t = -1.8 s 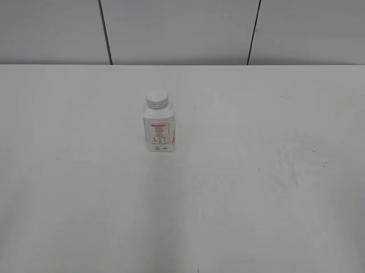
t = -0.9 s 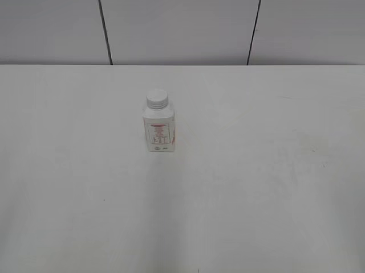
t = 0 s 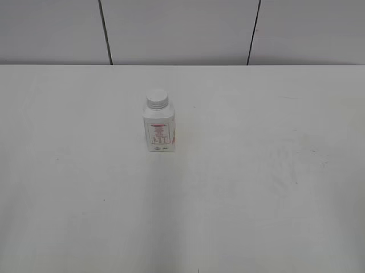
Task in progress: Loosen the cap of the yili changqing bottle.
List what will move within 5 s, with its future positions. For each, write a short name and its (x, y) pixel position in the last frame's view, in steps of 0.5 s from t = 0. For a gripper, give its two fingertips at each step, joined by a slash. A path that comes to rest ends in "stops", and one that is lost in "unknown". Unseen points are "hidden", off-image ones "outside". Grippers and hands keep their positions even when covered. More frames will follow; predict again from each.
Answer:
robot's left gripper: outside outside outside outside outside outside outside/(21, 78) (28, 91)/(57, 98) (55, 105)/(71, 118) (88, 115)/(95, 130) (130, 113)/(135, 130)

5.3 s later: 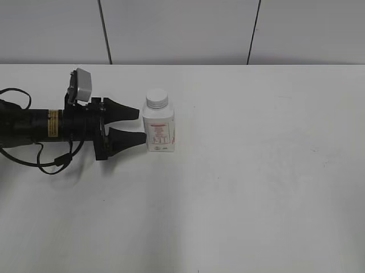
white Yili Changqing bottle: (159, 124) (160, 124) (172, 128) (185, 132) (196, 136) (207, 140) (218, 143) (224, 145) (223, 142) stops
white bottle cap: (157, 97) (158, 97) (171, 100) (185, 104) (198, 107) (210, 112) (222, 117) (228, 119) (227, 117) stops
robot's left gripper: (141, 119)/(145, 136) (151, 119)/(155, 136) (156, 123)/(158, 136) (157, 123)/(159, 135) (198, 136)/(199, 149) (220, 147)/(222, 162) (219, 142)/(222, 157) (216, 139)/(220, 154) stops
robot's right gripper: outside outside outside outside outside outside outside outside (353, 89)/outside (253, 92)/(281, 79) (221, 100)/(249, 93)

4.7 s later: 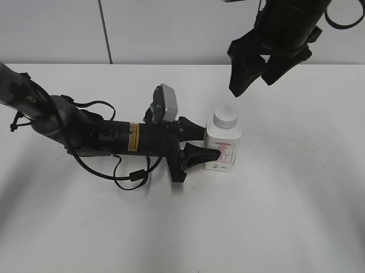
white bottle cap: (226, 115) (226, 115) (226, 115) (226, 115) (225, 112) (219, 98) (235, 76) (271, 65) (305, 102) (291, 137) (287, 143)
robot's right gripper: (234, 91)/(262, 81) (217, 109)/(245, 102) (214, 117)/(242, 110) (216, 120)/(234, 115) (221, 123)/(231, 112) (228, 122)/(223, 107) (222, 88)/(222, 73) (264, 57)/(283, 49) (292, 108)/(312, 105) (281, 140)/(299, 138) (276, 141)/(304, 138)

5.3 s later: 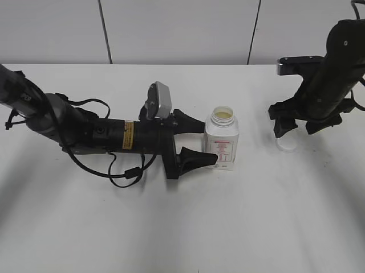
robot's left gripper: (210, 135)/(215, 157) (184, 112)/(188, 134) (125, 70)/(140, 89) (43, 68)/(66, 81) (15, 53)/(42, 61) outside/(6, 61) outside outside outside stops
robot's right gripper: (278, 135)/(307, 131) (285, 110)/(315, 106) (289, 65)/(320, 59) (320, 38)/(354, 29) (345, 54)/outside (361, 37)/outside outside outside outside outside outside

